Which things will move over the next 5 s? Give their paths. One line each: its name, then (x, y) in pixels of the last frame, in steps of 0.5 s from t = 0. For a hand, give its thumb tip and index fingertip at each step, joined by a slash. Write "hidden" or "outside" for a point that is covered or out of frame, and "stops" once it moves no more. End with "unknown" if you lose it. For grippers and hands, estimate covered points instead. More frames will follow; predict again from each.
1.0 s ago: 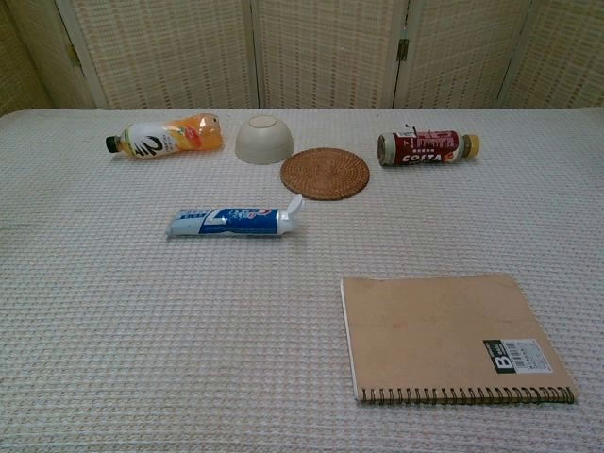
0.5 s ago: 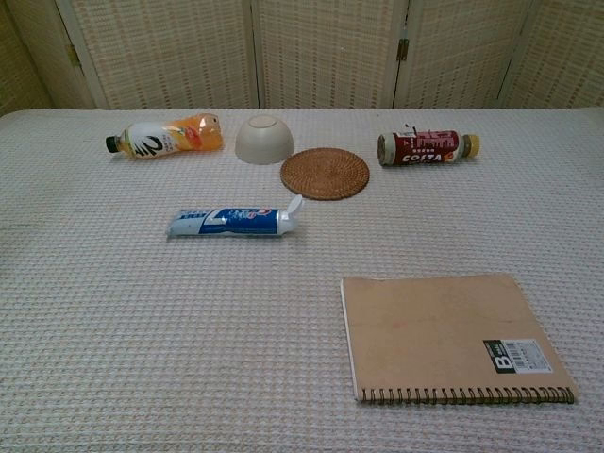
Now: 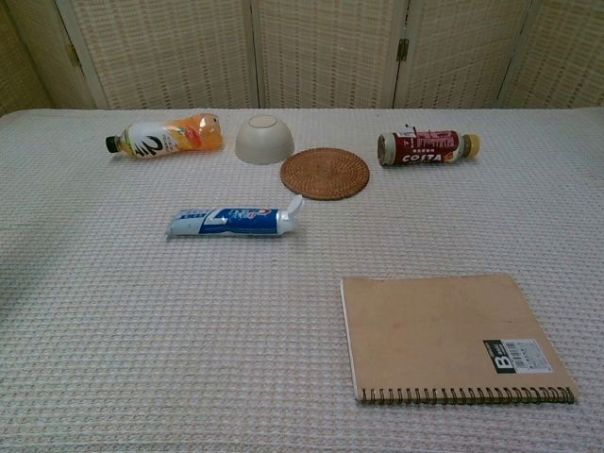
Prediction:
blue and white toothpaste tube: (235, 221) (235, 221) (235, 221) (235, 221) (235, 221) (236, 217) (243, 200) (271, 193) (287, 197) stops
left robot hand: outside (95, 197)/(142, 108) (168, 218)/(207, 158) (210, 232)/(238, 187) (225, 236)/(246, 202) (229, 226)/(241, 202) (236, 207)/(249, 181) (263, 201)/(279, 172) (277, 206)/(294, 176) stops
right robot hand: outside outside outside outside outside outside outside (572, 178)/(503, 66) (456, 213)/(383, 138) (431, 214)/(367, 159) (437, 218)/(379, 169)

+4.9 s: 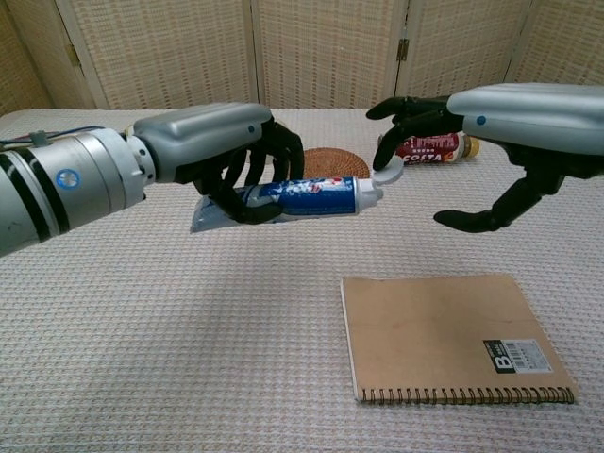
blue and white toothpaste tube: (288, 200) (288, 198) (294, 195) (311, 170) (321, 152) (316, 139) (319, 127) (318, 116) (276, 168) (231, 216) (202, 242)
left robot hand: (280, 209)/(296, 179) (280, 204)/(295, 177) (288, 200)/(302, 174) (297, 177)/(309, 147) (304, 163)/(314, 130) (303, 149)/(312, 114) (307, 142)/(313, 102) (309, 137)/(312, 90) (270, 183)/(279, 145) (224, 223)/(247, 187) (192, 243)/(229, 201)
right robot hand: (436, 217)/(377, 168) (443, 223)/(386, 176) (443, 223)/(389, 176) (446, 178)/(385, 103) (429, 140)/(363, 14) (401, 72)/(340, 0) (374, 18)/(321, 0) (368, 11)/(310, 0) outside outside (558, 76)/(505, 7)

